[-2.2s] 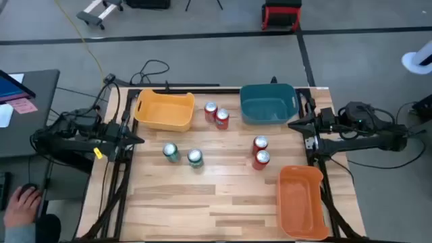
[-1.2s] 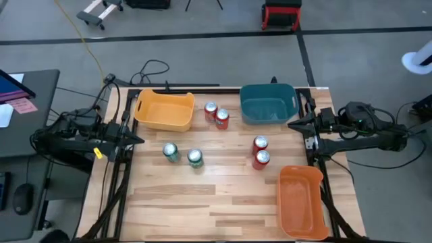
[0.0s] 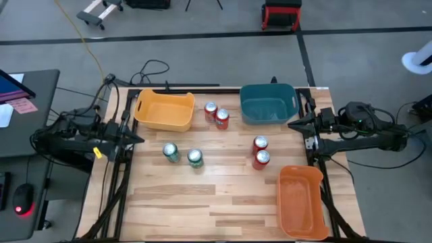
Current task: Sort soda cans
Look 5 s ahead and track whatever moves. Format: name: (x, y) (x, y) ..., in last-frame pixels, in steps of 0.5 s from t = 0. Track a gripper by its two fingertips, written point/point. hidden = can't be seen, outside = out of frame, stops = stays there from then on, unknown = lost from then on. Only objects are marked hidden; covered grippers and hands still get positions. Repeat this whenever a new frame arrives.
robot's left gripper: (145, 140)/(145, 140) (160, 148)/(160, 148) (167, 150)/(167, 150) (169, 146)/(169, 146) (170, 143)/(170, 143) (170, 136)/(170, 136) (169, 134)/(169, 134) (169, 135)/(169, 135) (169, 132)/(169, 132) (174, 132)/(174, 135) (185, 136)/(185, 142)
robot's right gripper: (287, 127)/(287, 124) (280, 138)/(280, 135) (274, 151)/(273, 149) (278, 148)/(277, 146) (273, 122)/(273, 120) (273, 114)/(274, 112) (279, 116)/(279, 114) (275, 126)/(275, 124) (272, 127)/(272, 125) (263, 129)/(263, 127) (253, 137)/(252, 132)

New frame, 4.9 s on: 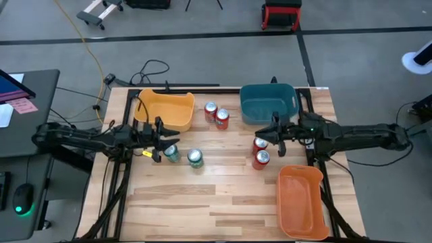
robot's left gripper: (181, 134)/(181, 140) (192, 142)/(192, 147) (192, 140)/(193, 145) (192, 141)/(193, 146) (191, 128)/(193, 133) stops
robot's right gripper: (255, 136)/(254, 133) (251, 135)/(253, 127) (256, 134)/(263, 127) (249, 140)/(254, 133) (235, 137)/(239, 128) (238, 125)/(243, 115) (251, 134)/(260, 127) (250, 139)/(257, 130) (244, 135)/(251, 125) (247, 132)/(253, 122) (243, 131)/(248, 120)

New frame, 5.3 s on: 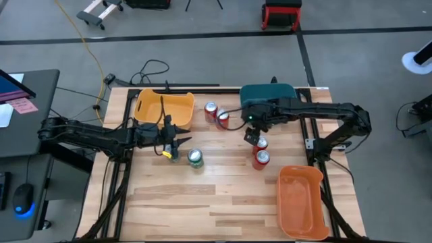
robot's left gripper: (191, 132)/(192, 137) (191, 134)/(192, 140) (191, 131)/(192, 136) (186, 142)/(187, 147) (187, 146)/(188, 150) (189, 144)/(190, 148) (188, 145)/(189, 149) (188, 144)/(189, 148) (187, 135)/(189, 142) (185, 133)/(188, 141) (185, 129)/(188, 136)
robot's right gripper: (247, 132)/(252, 121) (256, 134)/(261, 123) (229, 136)/(232, 122) (239, 137)/(243, 124) (262, 147)/(269, 135) (253, 155)/(259, 142) (246, 143)/(251, 132) (255, 136)/(262, 127) (256, 147)/(262, 138) (251, 142)/(256, 132) (246, 142)/(249, 132)

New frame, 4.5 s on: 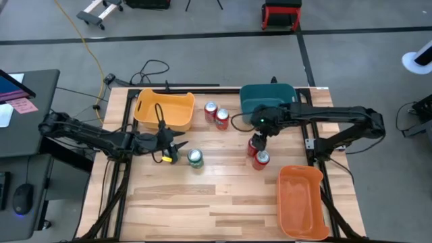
red soda can: (254, 147) (254, 147) (254, 147) (254, 146) (255, 146) (256, 145) (256, 143) (254, 141) (251, 128) (247, 109) (255, 96)
robot's right gripper: (251, 142)/(256, 132) (246, 142)/(249, 132) (247, 146)/(250, 133) (252, 150)/(257, 135) (254, 148)/(260, 135) (253, 149)/(259, 135) (252, 147)/(257, 135) (252, 144)/(258, 132) (249, 136)/(254, 124) (246, 112)/(252, 101) (249, 100)/(256, 89)

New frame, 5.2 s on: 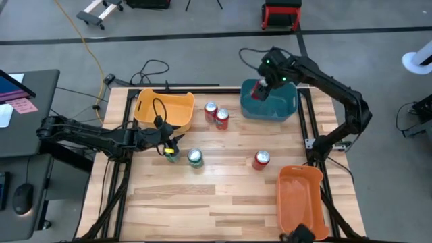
red soda can: (259, 90) (257, 92) (254, 98) stops
robot's right gripper: (256, 91)/(265, 83) (252, 96)/(261, 89) (250, 100)/(259, 92) (252, 97)/(263, 89) (259, 113)/(269, 102) (256, 136)/(263, 120) (267, 162)/(271, 145) (259, 166)/(262, 150) (257, 169)/(260, 153) (255, 170)/(258, 155) (256, 169)/(258, 157)

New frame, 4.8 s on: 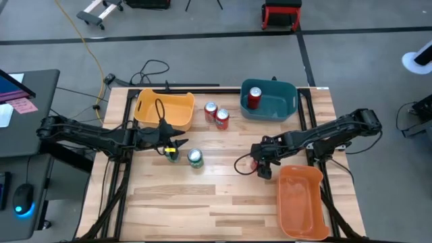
red soda can: (259, 163) (256, 150) (253, 137) (250, 115) (255, 109) (256, 105) stops
robot's left gripper: (186, 132)/(189, 139) (186, 132)/(189, 139) (186, 132)/(189, 139) (186, 134)/(189, 141) (186, 134)/(189, 141) (186, 134)/(189, 140) (186, 134)/(188, 140) (185, 134)/(188, 141) (184, 131)/(187, 138) (173, 133)/(175, 140) (171, 145)/(171, 153)
robot's right gripper: (255, 170)/(258, 156) (255, 168)/(257, 156) (249, 150)/(252, 138) (247, 119)/(254, 109) (255, 99)/(265, 93) (252, 104)/(261, 97) (248, 110)/(257, 103) (246, 107)/(257, 97) (247, 103)/(258, 94) (238, 130)/(245, 118) (233, 150)/(236, 135)

